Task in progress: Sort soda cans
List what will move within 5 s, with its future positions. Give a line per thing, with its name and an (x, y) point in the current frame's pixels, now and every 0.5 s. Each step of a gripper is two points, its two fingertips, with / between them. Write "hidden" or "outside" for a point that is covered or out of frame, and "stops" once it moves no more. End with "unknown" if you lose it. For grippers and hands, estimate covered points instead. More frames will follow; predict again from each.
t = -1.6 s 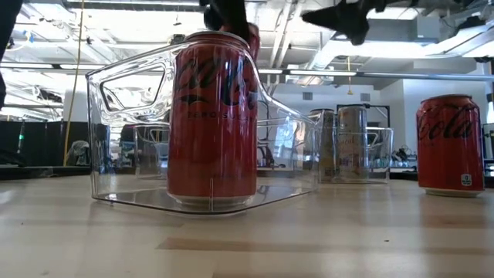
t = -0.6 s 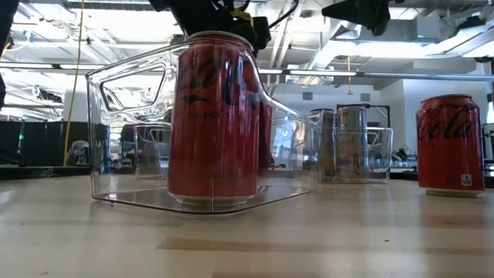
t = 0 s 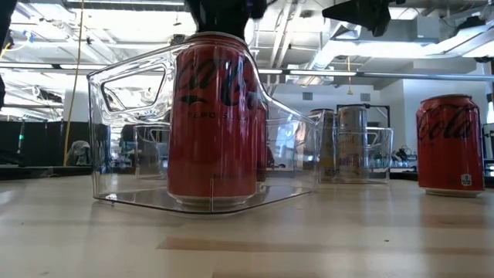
red Coca-Cola can: (212, 121) (212, 121) (212, 121) (213, 122) (214, 123) (216, 124) (216, 124) (216, 124) (218, 124) (249, 120) (281, 118)
robot's left gripper: (241, 91)/(248, 81) (236, 11)/outside (237, 10)/outside (234, 66)/(213, 24) (227, 91)/(210, 57) (239, 84)/(227, 49) (237, 85)/(227, 48) (243, 81)/(225, 36) (233, 107)/(211, 80) (253, 105)/(252, 91) (279, 104)/(285, 93)

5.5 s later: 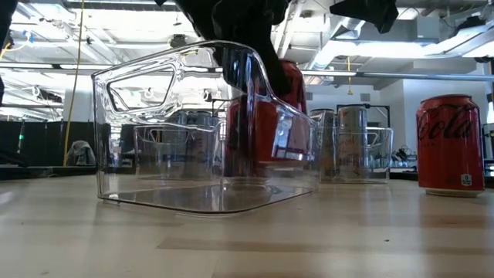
red Coca-Cola can: (279, 115) (276, 113) (270, 118) (264, 130) (264, 135) (263, 134) (262, 134) (262, 134) (263, 134) (265, 134) (267, 134)
robot's left gripper: (279, 103)/(287, 91) (276, 103)/(286, 88) (269, 108)/(274, 95) (267, 110)/(275, 93) (250, 86)/(251, 76) (239, 77)/(230, 59) (209, 94)/(195, 77) (206, 125)/(203, 122) (242, 122)/(242, 122) (262, 122)/(262, 122) (246, 133)/(246, 133)

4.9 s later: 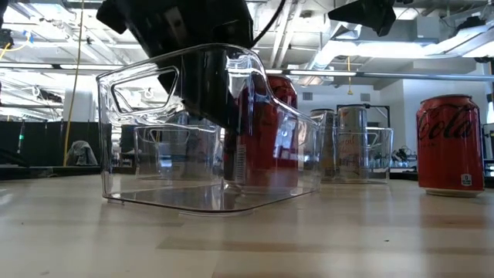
red Coca-Cola can: (266, 134) (281, 135) (283, 136) (282, 138) (281, 140) (280, 141) (280, 142) (281, 142) (284, 143) (288, 143) (292, 143)
clear plastic bin: (210, 131) (222, 132) (224, 133) (222, 135) (220, 137) (221, 138) (222, 139) (227, 139) (237, 139) (253, 139) (271, 139)
robot's left gripper: (241, 132)/(241, 132) (271, 181)/(271, 181) (267, 179)/(267, 179) (269, 171)/(269, 171) (275, 160)/(275, 160) (275, 148)/(275, 148) (283, 95)/(283, 95) (166, 79)/(166, 79) (141, 143)/(141, 143) (174, 112)/(174, 112) (182, 130)/(182, 130)
robot's right gripper: outside/(330, 24) outside/(330, 25) outside/(330, 25) outside/(330, 25) outside/(331, 28) outside/(331, 29) outside/(339, 39) (352, 35)/(361, 67) (347, 54)/(361, 77) (378, 56)/(390, 82) (419, 94)/(438, 106)

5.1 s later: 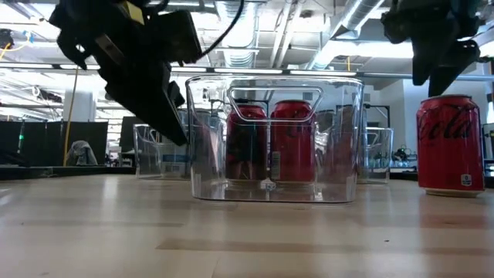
red Coca-Cola can: (450, 145) (450, 145) (450, 145) (450, 145) (450, 145) (450, 145) (454, 145) (457, 145) (461, 145) (471, 145) (486, 144)
robot's left gripper: (182, 141)/(182, 141) (182, 151)/(182, 151) (169, 165)/(168, 165) (170, 159)/(168, 159) (170, 160)/(168, 160) (170, 160)/(168, 160) (164, 162)/(161, 162) (160, 155)/(158, 154) (152, 158)/(146, 158) (124, 164)/(116, 167) (129, 163)/(122, 166)
robot's right gripper: (418, 97)/(436, 109) (412, 116)/(427, 122) (414, 116)/(429, 122) (414, 116)/(429, 122) (419, 116)/(432, 122) (419, 116)/(432, 122) (425, 117)/(437, 121) (425, 119)/(436, 121) (423, 121)/(429, 122) (439, 120)/(447, 126) outside/(489, 133)

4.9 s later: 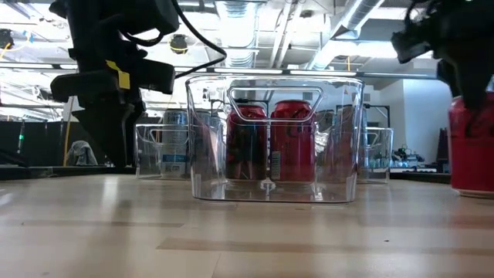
red Coca-Cola can: (486, 144) hidden hidden hidden hidden hidden (473, 93) (356, 73) (276, 108) (247, 130) (242, 138)
robot's left gripper: (128, 163)/(121, 166) (130, 163)/(124, 165) (133, 162)/(128, 165) (133, 162)/(128, 165) (133, 162)/(128, 165) (133, 162)/(128, 165) (125, 164)/(120, 167) (120, 164)/(113, 168) (121, 162)/(108, 168) (114, 162)/(98, 168) (137, 152)/(126, 160)
robot's right gripper: (476, 124)/(471, 129) outside outside outside outside outside outside (341, 32)/(351, 60) (271, 99)/(277, 105) (254, 132)/(255, 129) (249, 131)/(250, 126)

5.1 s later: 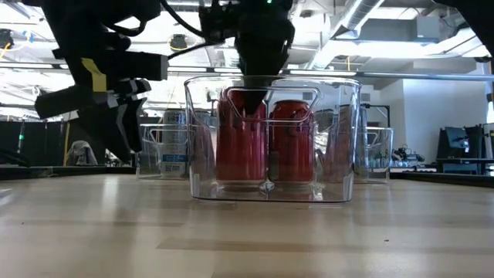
red Coca-Cola can: hidden hidden hidden hidden hidden hidden (492, 120) (393, 48) (330, 64) (310, 112) (296, 129)
robot's left gripper: (139, 151)/(128, 159) (150, 126)/(144, 137) (150, 80)/(144, 82) (155, 77)/(150, 76) (149, 87)/(142, 84) (147, 90)/(138, 86) (147, 101)/(143, 98) stops
robot's right gripper: (252, 126)/(252, 122) (270, 21)/(280, 34) (401, 4)/(411, 32) outside outside outside outside (387, 15)/(396, 43) (319, 45)/(333, 60) (303, 103)/(315, 107) (289, 119)/(300, 122)

